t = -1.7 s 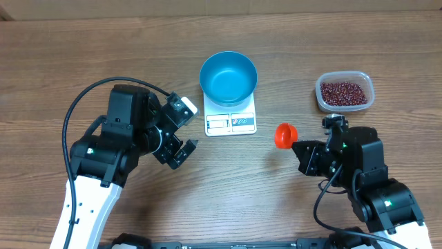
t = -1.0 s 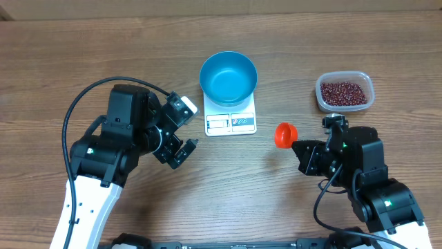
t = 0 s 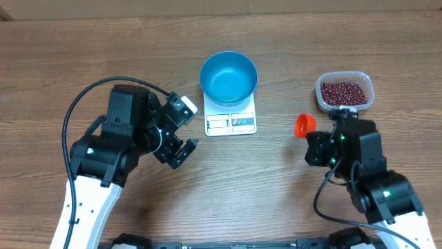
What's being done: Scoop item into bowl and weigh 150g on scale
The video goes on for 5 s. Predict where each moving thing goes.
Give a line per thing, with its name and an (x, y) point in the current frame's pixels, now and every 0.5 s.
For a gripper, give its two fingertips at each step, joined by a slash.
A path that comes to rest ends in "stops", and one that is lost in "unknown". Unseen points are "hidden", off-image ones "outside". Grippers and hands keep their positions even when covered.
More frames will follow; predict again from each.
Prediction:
orange measuring scoop: (306, 127) (332, 92) (338, 90) (343, 94) (347, 97) (344, 98) (339, 98) stops
robot's right gripper: (310, 135)/(310, 135) (333, 105)/(333, 105) (346, 95)/(346, 95) (346, 93)/(346, 93) (358, 96)/(358, 96) (343, 98)/(343, 98) (335, 99)/(335, 99) (332, 99)/(332, 99) (332, 99)/(332, 99) (336, 99)/(336, 99) (339, 99)/(339, 99)

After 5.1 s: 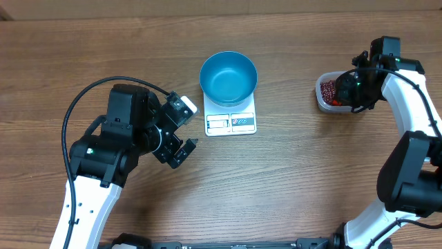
orange measuring scoop: (339, 96) (338, 96) (341, 95) (340, 95) (340, 95) (343, 95) (346, 95) (348, 95) (348, 95) (348, 95) (352, 95)
robot's right gripper: (338, 99)/(338, 99) (337, 99)/(337, 99) (344, 100)/(344, 100) (341, 102)/(341, 102) (340, 104)/(340, 104) (347, 104)/(347, 104) (352, 104)/(352, 104) (353, 104)/(353, 104) (352, 103)/(352, 103) (352, 105)/(352, 105) (359, 105)/(359, 105)

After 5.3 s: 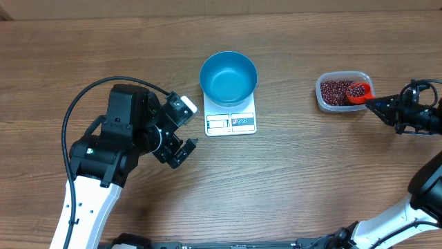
orange measuring scoop: (360, 94) (358, 88) (353, 82) (313, 79) (281, 78) (259, 75) (239, 72) (244, 71) (243, 71) (245, 73) (250, 73)
robot's right gripper: (366, 104)/(366, 104) (364, 100)/(364, 100) (363, 95)/(363, 95) (325, 91)/(325, 91) (284, 92)/(284, 92) (257, 88)/(257, 88) (251, 83)/(251, 83) (255, 82)/(255, 82) (251, 82)/(251, 82) (254, 84)/(254, 84) (259, 83)/(259, 83)

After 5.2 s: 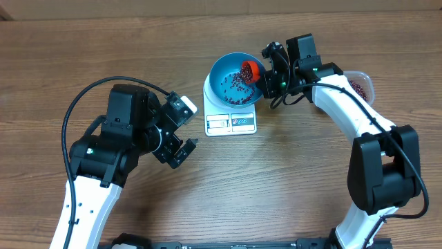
orange measuring scoop: (251, 73) (251, 74) (239, 81) (226, 87) (221, 85) (220, 82) (223, 81) (226, 80) (224, 80) (218, 79) (217, 78)
robot's right gripper: (259, 84)/(259, 84) (260, 86)/(260, 86) (245, 94)/(245, 94) (236, 98)/(236, 98) (232, 95)/(232, 95) (230, 93)/(230, 93) (233, 92)/(233, 92) (237, 92)/(237, 92) (234, 90)/(234, 90) (228, 90)/(228, 90) (225, 90)/(225, 90)

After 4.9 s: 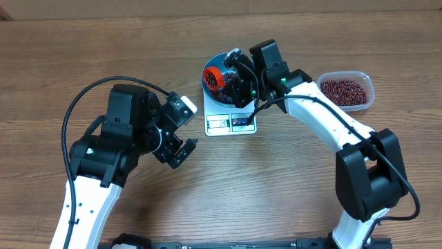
orange measuring scoop: (215, 79) (223, 76) (230, 72) (235, 70) (235, 72) (288, 67) (302, 83) (311, 94) (315, 92) (321, 77) (325, 66)
robot's right gripper: (226, 90)/(226, 90) (223, 90)/(223, 90) (241, 89)/(241, 89) (243, 83)/(244, 83) (243, 82)/(243, 82) (291, 81)/(291, 81) (303, 104)/(303, 104) (314, 110)/(314, 110) (314, 111)/(314, 111) (320, 94)/(320, 94) (321, 84)/(321, 84)

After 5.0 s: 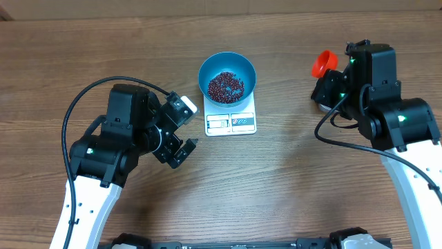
orange measuring scoop: (325, 66) (336, 75) hidden hidden hidden hidden hidden hidden hidden hidden hidden
robot's right gripper: (321, 84)/(321, 84) (332, 94)/(332, 94) (350, 105)/(350, 105) (355, 111)/(355, 111) (359, 119)/(359, 119) (359, 114)/(359, 114) (354, 99)/(354, 99) (357, 99)/(357, 99) (348, 101)/(348, 101) (332, 104)/(332, 104) (327, 103)/(327, 103)

